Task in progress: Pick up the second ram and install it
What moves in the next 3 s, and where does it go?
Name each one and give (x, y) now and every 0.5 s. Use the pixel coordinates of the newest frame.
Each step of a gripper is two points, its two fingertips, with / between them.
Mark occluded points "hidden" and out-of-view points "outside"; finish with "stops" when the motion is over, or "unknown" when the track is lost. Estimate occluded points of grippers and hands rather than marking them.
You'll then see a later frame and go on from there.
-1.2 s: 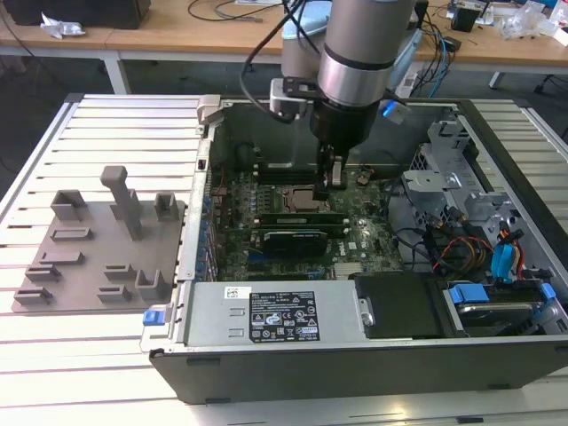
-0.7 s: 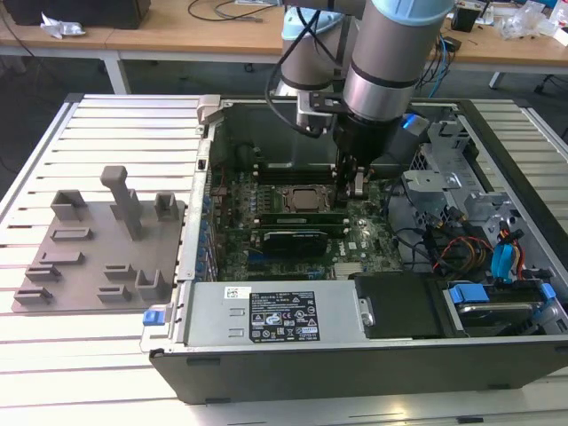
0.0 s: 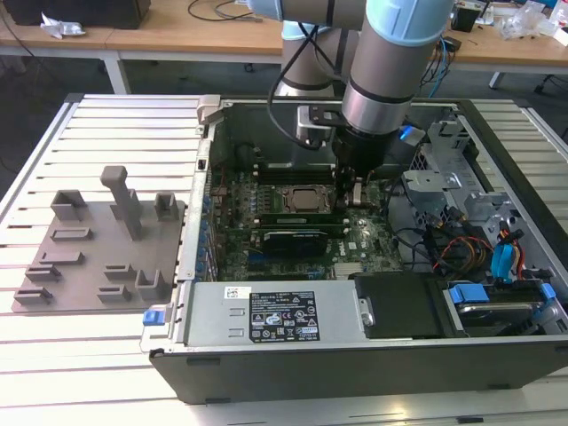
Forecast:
gripper: (337, 212)/(337, 212) (336, 213)/(336, 213) (315, 214)/(315, 214) (290, 215)/(290, 215) (290, 214)/(290, 214) (306, 208)/(306, 208) (308, 194)/(308, 194)

